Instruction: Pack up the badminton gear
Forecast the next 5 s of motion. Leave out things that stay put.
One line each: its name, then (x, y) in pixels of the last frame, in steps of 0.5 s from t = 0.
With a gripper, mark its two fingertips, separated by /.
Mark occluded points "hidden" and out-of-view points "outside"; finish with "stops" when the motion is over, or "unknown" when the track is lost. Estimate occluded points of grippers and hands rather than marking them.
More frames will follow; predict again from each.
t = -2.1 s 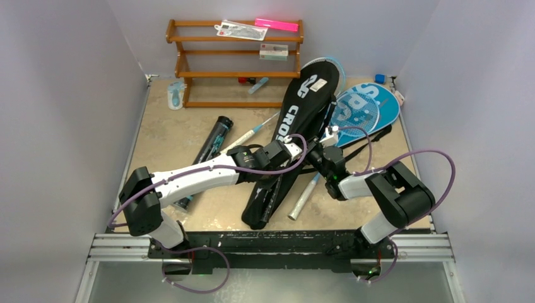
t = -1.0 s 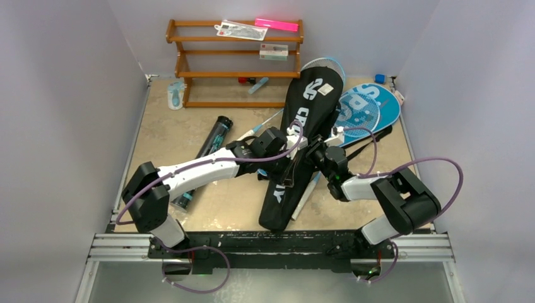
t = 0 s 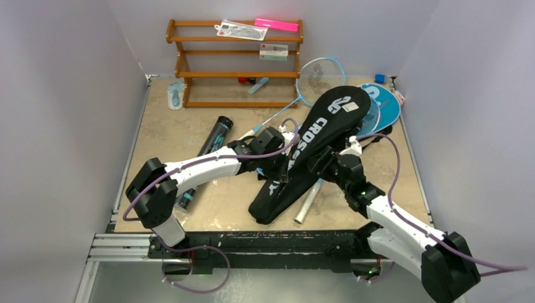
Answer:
black Crossway racket bag: (314, 147) (299, 148) (292, 151) (290, 151) (288, 152) (286, 157) (283, 161) (281, 164) (279, 166) (276, 169) (276, 171)
robot's left gripper: (286, 179)/(287, 180) (263, 167)/(264, 167) (248, 169)/(249, 170) (246, 170)/(247, 171) (244, 171)/(246, 172) (267, 161)/(273, 166) (287, 137)/(303, 151) (303, 145)/(316, 160) (299, 149)/(311, 164) (299, 156)/(300, 157) (294, 155)/(296, 156)
robot's right gripper: (307, 160)/(319, 165) (315, 142)/(332, 149) (342, 127)/(354, 144) (347, 126)/(354, 138) (352, 123)/(352, 124) (356, 124)/(357, 124) (353, 126)/(353, 127) (350, 126)/(350, 127) (349, 126)/(349, 127) (347, 125)/(348, 128) (342, 129)/(347, 134)

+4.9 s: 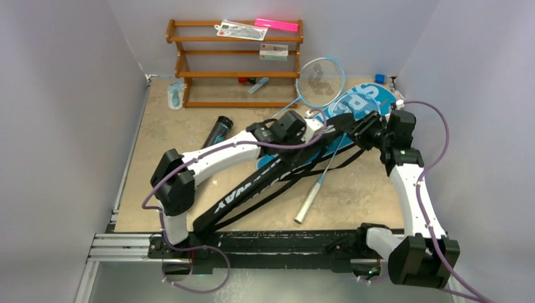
robot's right gripper: (343, 127)/(348, 133) (335, 134)/(339, 134) (328, 133)/(331, 132) (327, 136)/(331, 135) (331, 135)/(334, 135) (326, 137)/(329, 136) (326, 136)/(328, 136) (326, 134)/(327, 134) (325, 132)/(326, 131) (322, 133)/(323, 133) (317, 136)/(317, 136)

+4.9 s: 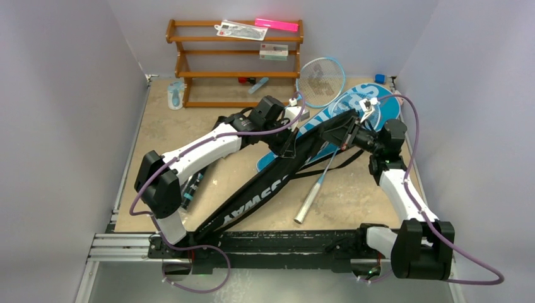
robot's left gripper: (295, 155)/(296, 156) (294, 156)/(295, 157) (289, 149)/(298, 157) (270, 164)/(279, 173) (267, 173)/(268, 175) (267, 174)/(268, 175) (270, 175)/(271, 176) (262, 166)/(272, 177) (259, 184)/(261, 186) (258, 186)/(259, 187) (256, 176)/(257, 177)
robot's right gripper: (319, 134)/(319, 134) (306, 143)/(306, 143) (305, 148)/(305, 148) (305, 146)/(305, 146) (304, 147)/(304, 147) (291, 157)/(291, 157) (276, 175)/(276, 175) (284, 168)/(284, 168) (286, 164)/(286, 164) (270, 176)/(270, 176) (271, 183)/(276, 178)

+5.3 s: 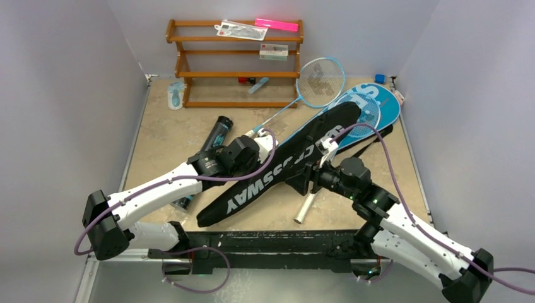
black Crossway racket bag: (284, 162) (284, 166) (285, 169) (285, 170) (285, 171) (285, 170) (285, 168) (298, 160) stops
robot's left gripper: (253, 171)/(254, 172) (258, 175)/(259, 176) (261, 179)/(262, 180) (264, 177)/(272, 188) (267, 168)/(277, 180) (273, 170)/(274, 171) (269, 168)/(270, 169) (260, 176)/(261, 177) (263, 161)/(270, 162) (272, 170)/(279, 166) (274, 168)/(282, 163)
robot's right gripper: (286, 180)/(296, 173) (293, 150)/(307, 159) (297, 142)/(306, 151) (300, 147)/(300, 147) (299, 146)/(299, 146) (299, 146)/(299, 146) (300, 145)/(300, 145) (314, 137)/(314, 137) stops

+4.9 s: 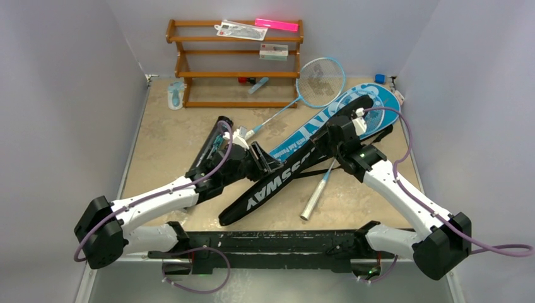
black Crossway racket bag: (298, 160) (298, 160) (298, 160) (298, 160) (298, 161) (297, 160) (296, 158) (307, 151) (321, 146) (332, 144) (335, 142)
robot's left gripper: (274, 168)/(282, 164) (274, 166)/(281, 162) (281, 164)/(285, 162) (283, 165)/(285, 164) (286, 165)/(289, 164) (285, 164)/(287, 164) (281, 162)/(282, 162) (270, 168)/(272, 168) (262, 175)/(263, 176) (259, 185)/(261, 186) (262, 191)/(264, 191)
robot's right gripper: (313, 137)/(313, 137) (312, 137)/(312, 137) (312, 137)/(312, 137) (312, 137)/(312, 137) (312, 137)/(312, 137) (312, 137)/(312, 137) (312, 137)/(312, 137) (323, 129)/(323, 129) (345, 120)/(345, 120) (357, 118)/(357, 118) (356, 118)/(356, 118)

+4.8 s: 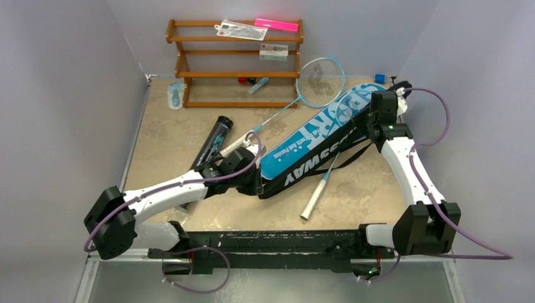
black Crossway racket bag: (333, 145) (340, 136) (338, 114) (324, 123) (316, 118) (290, 117) (224, 108) (186, 121) (187, 121) (188, 126) (181, 144)
black shuttlecock tube: (201, 163) (201, 163) (201, 163) (201, 163) (201, 163) (201, 163) (201, 163) (202, 163) (202, 163) (203, 164) (211, 169)
robot's left gripper: (260, 191)/(262, 191) (255, 186)/(265, 189) (244, 141)/(262, 146) (289, 140)/(307, 152) (302, 130)/(308, 134) (280, 113)/(281, 113) (210, 97)/(211, 98) (170, 119)/(172, 119) (166, 142)/(168, 143) (165, 147)/(168, 149) (161, 129)/(182, 137)
robot's right gripper: (355, 119)/(355, 119) (359, 112)/(359, 112) (342, 97)/(342, 97) (325, 100)/(325, 100) (326, 100)/(326, 100) (333, 92)/(339, 99) (341, 91)/(349, 98) (337, 92)/(346, 99) (332, 102)/(340, 109) (326, 108)/(334, 115) (323, 109)/(332, 117)

